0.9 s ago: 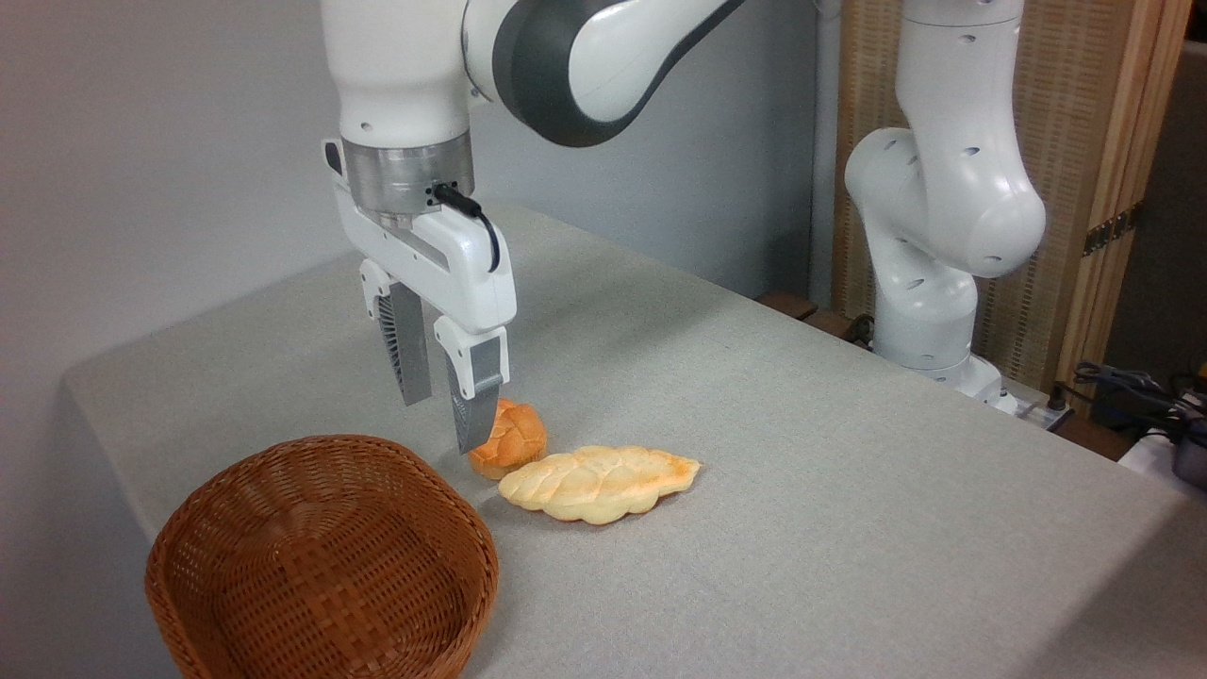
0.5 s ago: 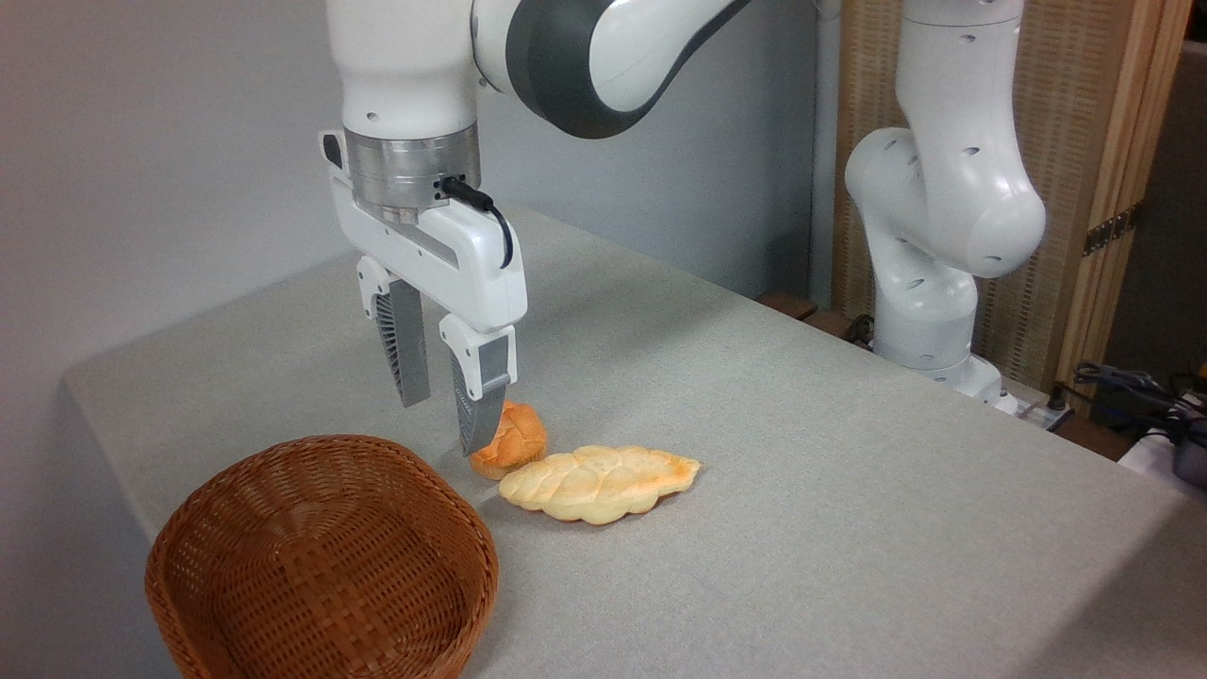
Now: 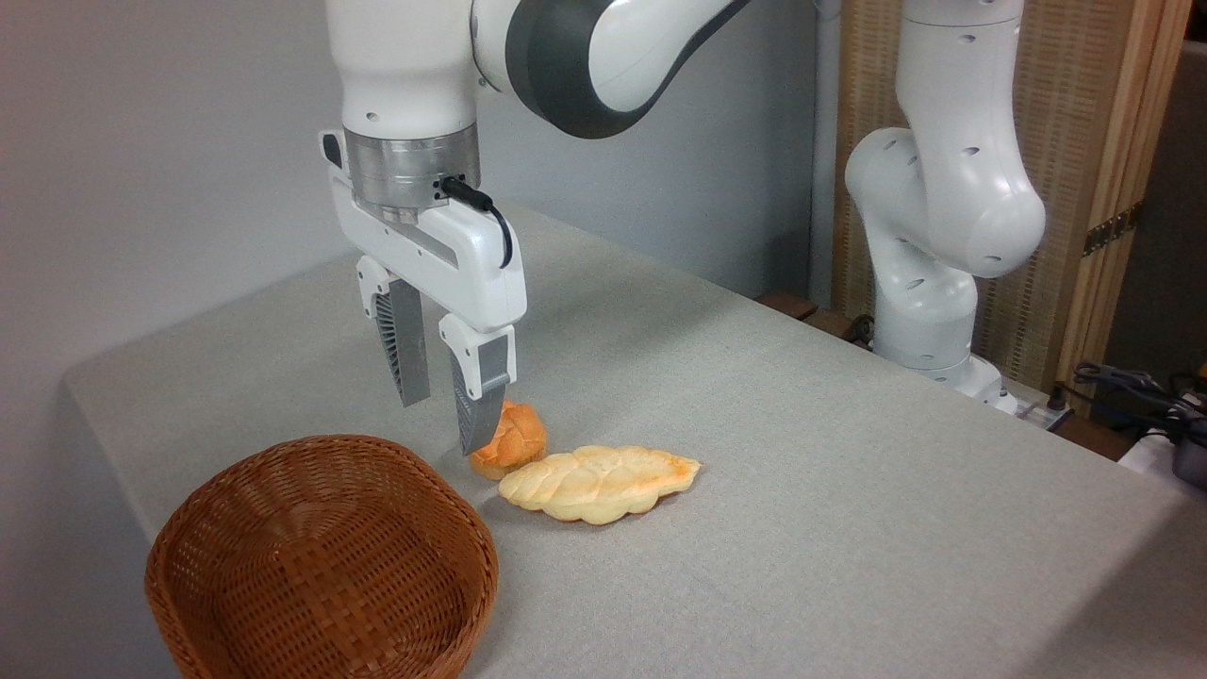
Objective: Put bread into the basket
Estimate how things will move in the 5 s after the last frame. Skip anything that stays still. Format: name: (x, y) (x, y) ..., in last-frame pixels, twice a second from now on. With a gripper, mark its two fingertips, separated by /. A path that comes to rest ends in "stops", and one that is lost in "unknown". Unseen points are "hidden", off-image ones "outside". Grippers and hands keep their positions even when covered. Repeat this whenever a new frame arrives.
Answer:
round orange bread roll: (504, 439) (504, 439) (504, 439) (503, 439) (502, 438) (500, 435) (494, 429) (443, 420) (382, 409) (357, 433) (341, 465)
robot gripper: (417, 402)/(475, 451) (428, 398)/(487, 445) (462, 390)/(516, 435) (486, 393)/(529, 435) (483, 414)/(523, 458) (487, 425)/(519, 459) (481, 420)/(508, 448) (431, 410)/(457, 438) (370, 398)/(397, 428) (377, 391)/(413, 427) (400, 386)/(447, 429)

